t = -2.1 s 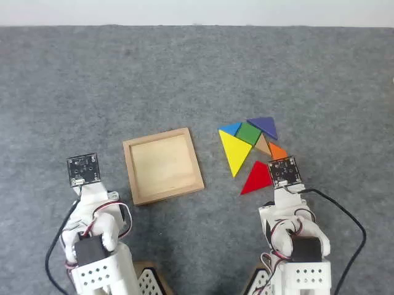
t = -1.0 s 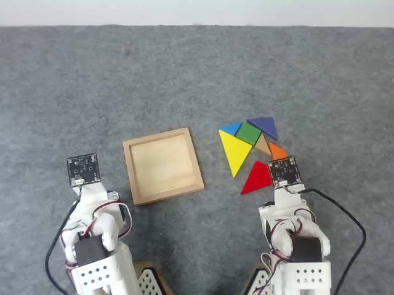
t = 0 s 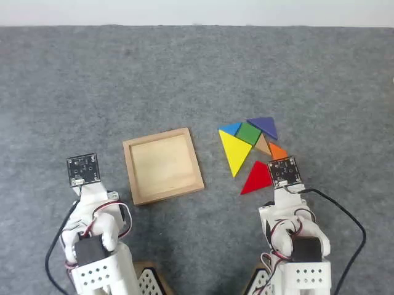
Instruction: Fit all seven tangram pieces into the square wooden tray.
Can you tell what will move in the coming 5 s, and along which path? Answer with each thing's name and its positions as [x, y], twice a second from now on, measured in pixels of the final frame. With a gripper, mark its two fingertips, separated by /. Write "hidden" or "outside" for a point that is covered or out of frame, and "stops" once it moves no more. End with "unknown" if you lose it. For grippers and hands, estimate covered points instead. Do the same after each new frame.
square wooden tray: [163, 166] [163, 166] [163, 166] [163, 166] [165, 166] [173, 165] [182, 164] [192, 163] stops
left gripper: [90, 191]/[98, 189] [94, 189]/[104, 188] [98, 188]/[110, 186] [97, 178]/[117, 173] [82, 159]/[107, 153] [104, 160]/[122, 157] [126, 161]/[137, 161] [139, 160]/[147, 162] [118, 154]/[135, 155] [111, 153]/[137, 155] [114, 154]/[139, 157]
right gripper: [276, 195]/[284, 194] [276, 195]/[284, 194] [275, 195]/[283, 192] [274, 190]/[282, 186] [277, 182]/[285, 178] [276, 180]/[284, 176] [275, 178]/[283, 174] [274, 176]/[283, 173] [270, 175]/[279, 170] [264, 180]/[270, 168] [261, 188]/[260, 169]

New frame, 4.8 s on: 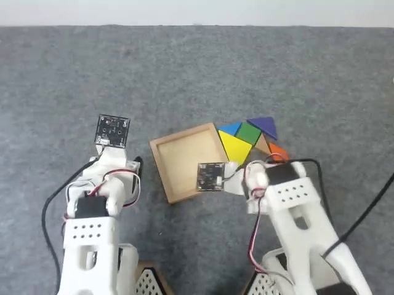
large red triangle: [261, 178] [261, 178] [260, 177] [259, 177] [258, 178] [258, 178] [262, 175] [269, 177] [276, 178] [291, 175] [316, 174]
right gripper: [260, 187]/[262, 170] [263, 189]/[259, 167] [264, 187]/[260, 164] [264, 187]/[259, 164] [264, 187]/[258, 165] [264, 186]/[259, 164] [265, 183]/[263, 162] [269, 185]/[274, 165] [273, 185]/[284, 166] [288, 184]/[301, 166] [311, 186]/[326, 170]

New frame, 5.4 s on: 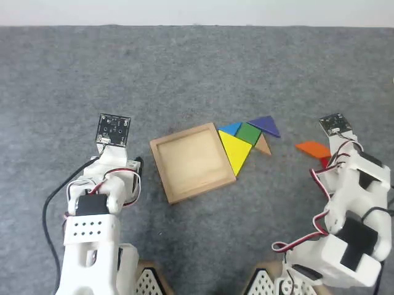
right gripper: [329, 187]/[347, 173] [330, 188]/[348, 174] [330, 187]/[348, 173] [332, 186]/[352, 173] [346, 193]/[366, 185] [351, 195]/[372, 189] [349, 194]/[371, 190] [348, 194]/[371, 190] [350, 195]/[375, 192] [351, 196]/[377, 194] [355, 196]/[381, 197]

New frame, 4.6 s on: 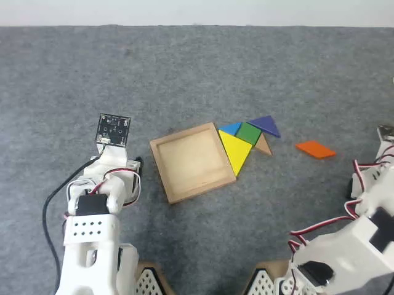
right gripper: [352, 197]/[377, 195] [356, 196]/[382, 197] [354, 195]/[379, 193] [354, 197]/[379, 195] [351, 195]/[377, 193] [350, 182]/[376, 180] [347, 195]/[373, 194] [345, 198]/[371, 197] [343, 198]/[368, 195] stops

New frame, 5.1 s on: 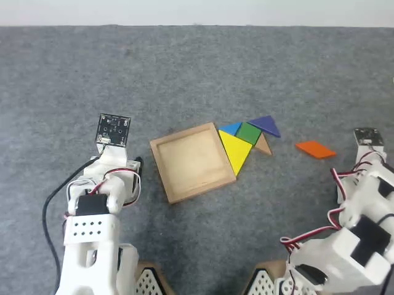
large red triangle: hidden hidden hidden [351, 214] [351, 214] [351, 214] hidden hidden [374, 178] hidden [371, 183]
right gripper: [343, 199]/[368, 194] [342, 201]/[365, 204] [342, 204]/[361, 214] [342, 205]/[358, 222] [348, 198]/[363, 217] [346, 198]/[364, 216] [350, 197]/[368, 214] [356, 188]/[375, 203] [362, 175]/[382, 187] [356, 177]/[379, 184] [354, 175]/[378, 182]

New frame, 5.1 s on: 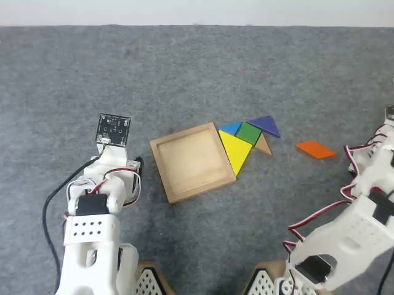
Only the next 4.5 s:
large red triangle: [371, 183] [371, 183] [371, 183] [370, 184] [368, 184] [366, 185] [364, 185] stops
right gripper: [354, 174]/[378, 181] [355, 174]/[379, 183] [355, 174]/[378, 183] [357, 175]/[378, 187] [357, 175]/[377, 188] [356, 176]/[376, 190] [355, 176]/[374, 192] [356, 174]/[374, 190] [358, 165]/[377, 183] [352, 174]/[370, 192]

